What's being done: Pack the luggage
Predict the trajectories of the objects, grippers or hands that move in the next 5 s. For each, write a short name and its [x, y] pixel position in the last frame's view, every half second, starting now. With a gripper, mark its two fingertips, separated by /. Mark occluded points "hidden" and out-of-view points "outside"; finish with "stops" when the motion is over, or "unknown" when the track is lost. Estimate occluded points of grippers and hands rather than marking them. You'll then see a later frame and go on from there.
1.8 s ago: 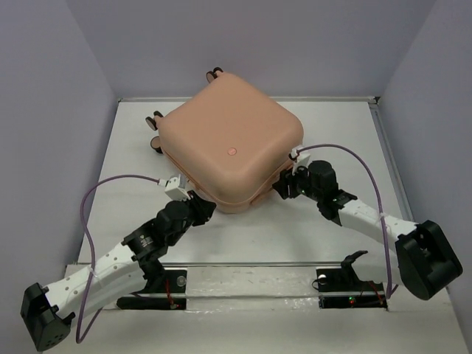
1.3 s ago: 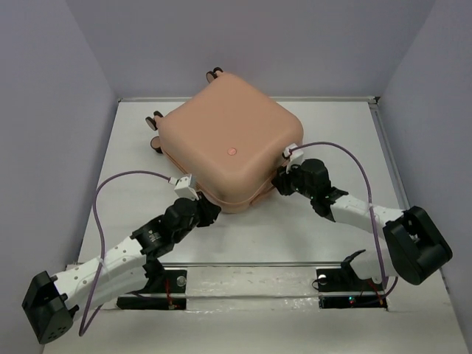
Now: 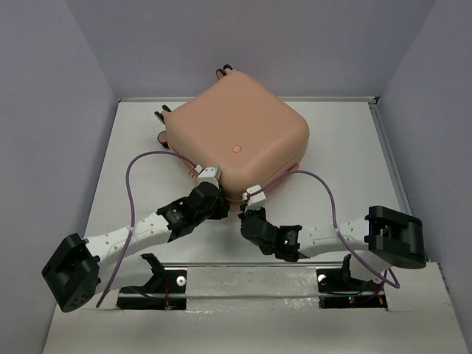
pink hard-shell suitcase: [236, 139] [242, 146] [245, 153] [245, 154] [243, 156] [240, 159] [226, 155] [221, 156] stops
robot's left gripper: [227, 205]/[229, 205] [208, 206]/[228, 206] [166, 136]/[184, 123] [171, 128]/[186, 113] [181, 119]/[185, 111] [171, 108]/[178, 98] [142, 142]/[149, 130] [140, 170]/[150, 155] [140, 150]/[150, 143] [205, 190]/[205, 190] [245, 224]/[245, 224]
robot's right gripper: [238, 211]/[238, 211] [244, 220]/[244, 220] [242, 233]/[242, 233] [240, 235]/[240, 235] [239, 236]/[239, 236] [245, 233]/[245, 233] [268, 214]/[268, 214] [278, 205]/[278, 205] stops

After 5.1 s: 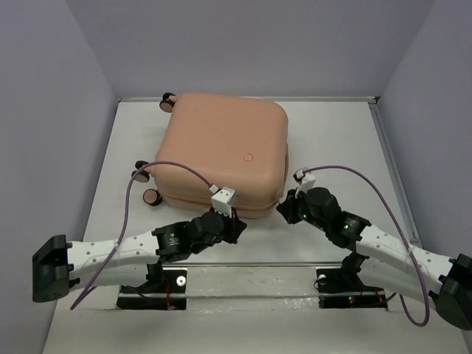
pink hard-shell suitcase: [221, 156] [222, 156] [227, 151] [233, 146] [235, 146] [235, 147] [234, 149] [230, 152] [226, 154] [229, 153] [241, 149]
robot's left gripper: [245, 224]/[245, 224] [246, 215]/[246, 215] [248, 211]/[248, 211] [243, 205]/[247, 206] [145, 150]/[163, 136] [149, 148]/[163, 131] [157, 139]/[165, 123] [155, 140]/[158, 129] [153, 174]/[157, 165] [152, 178]/[157, 168] [189, 180]/[196, 174]
robot's right gripper: [276, 207]/[276, 207] [270, 219]/[270, 219] [256, 222]/[256, 222] [251, 215]/[251, 215] [254, 215]/[254, 215] [252, 218]/[252, 218] [251, 218]/[251, 218] [252, 217]/[252, 217] [274, 202]/[274, 202] [232, 214]/[232, 214] [267, 193]/[267, 193]

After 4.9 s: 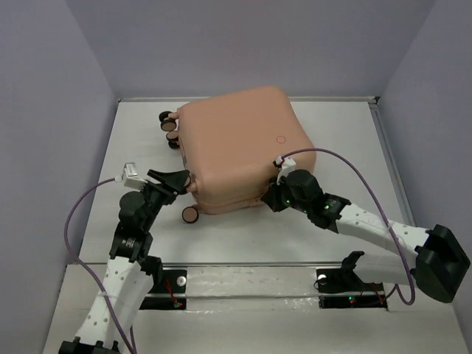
pink hard-shell suitcase: [240, 150] [245, 144] [251, 142] [257, 141] [262, 145] [272, 149] [278, 161] [279, 168] [279, 168] [280, 161] [276, 147]
robot's left gripper: [180, 179]/[187, 171] [209, 180]/[218, 175] [213, 177]/[224, 173] [215, 170]/[227, 166] [221, 174]/[232, 170] [238, 179]/[248, 177] [211, 152]/[223, 148] [169, 149]/[190, 144] [189, 148]/[207, 149] [194, 143]/[210, 144] [206, 152]/[207, 152]
robot's right gripper: [260, 196]/[260, 196] [254, 199]/[254, 199] [244, 212]/[244, 212] [222, 207]/[222, 207] [233, 213]/[233, 213] [247, 219]/[247, 219] [235, 244]/[244, 236] [258, 251]/[272, 242] [281, 230]/[300, 229] [298, 210]/[318, 213] [314, 179]/[325, 182]

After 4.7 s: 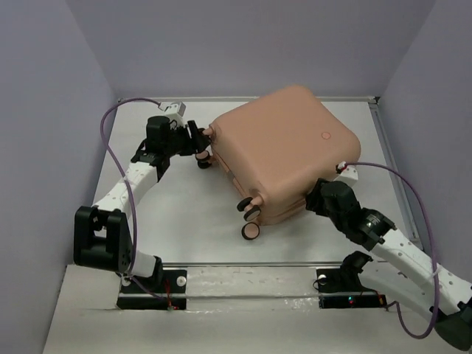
pink hard-shell suitcase: [281, 154] [271, 140] [243, 136] stops
robot's left gripper: [199, 143]/[208, 143] [203, 161]/[204, 161] [201, 182]/[203, 181] [216, 183]/[218, 182] [217, 183]/[219, 183] [215, 185]/[217, 184] [215, 185]/[217, 185] [218, 185]/[220, 185] [225, 187]/[226, 186] stops
robot's right gripper: [307, 196]/[320, 199] [312, 171]/[323, 173] [297, 152]/[312, 152] [304, 173]/[305, 172] [291, 188]/[300, 187] [292, 176]/[301, 175] [293, 174]/[294, 173] [280, 181]/[280, 181] [246, 190]/[246, 190] [209, 198]/[209, 198] [201, 196]/[201, 196]

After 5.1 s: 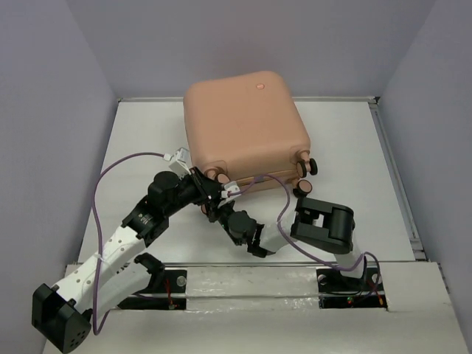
robot's left gripper: [225, 186]/[227, 185] [227, 186]/[229, 186] [227, 187]/[228, 186] [224, 186]/[232, 183] [209, 185]/[222, 184] [186, 177]/[203, 174] [192, 187]/[206, 184] [198, 186]/[211, 182] [199, 204]/[206, 201] [208, 201]/[214, 198] [216, 197]/[222, 195]
robot's right gripper: [199, 197]/[202, 196] [205, 235]/[224, 220] [228, 195]/[245, 187] [220, 192]/[237, 180] [210, 195]/[226, 184] [204, 190]/[220, 179] [200, 185]/[217, 179] [210, 175]/[216, 174] [218, 185]/[240, 177] [217, 193]/[237, 185] [208, 191]/[225, 183]

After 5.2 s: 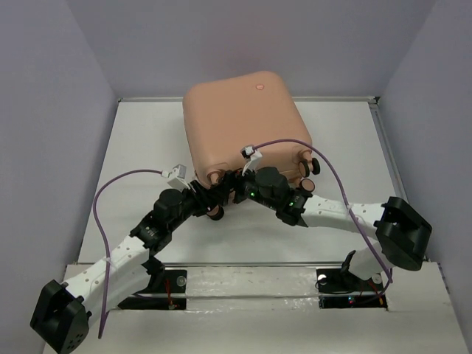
pink hard-shell suitcase: [247, 136] [248, 136] [248, 136] [248, 136] [249, 136] [249, 136] [249, 136] [250, 135] [251, 133] [254, 139] [256, 144]
robot's left gripper: [216, 197]/[222, 195] [209, 196]/[216, 194] [210, 196]/[217, 195] [212, 195]/[221, 195] [211, 194]/[222, 194] [209, 193]/[221, 193] [210, 188]/[222, 189] [216, 187]/[222, 187] [220, 188]/[221, 188] [206, 187]/[206, 187] [203, 185]/[203, 185]
robot's right gripper: [207, 191]/[222, 184] [216, 183]/[228, 179] [218, 184]/[231, 178] [218, 185]/[230, 179] [216, 187]/[228, 180] [215, 187]/[227, 180] [215, 187]/[227, 180] [217, 184]/[229, 178] [223, 185]/[235, 179] [238, 194]/[250, 187] [248, 201]/[260, 194]

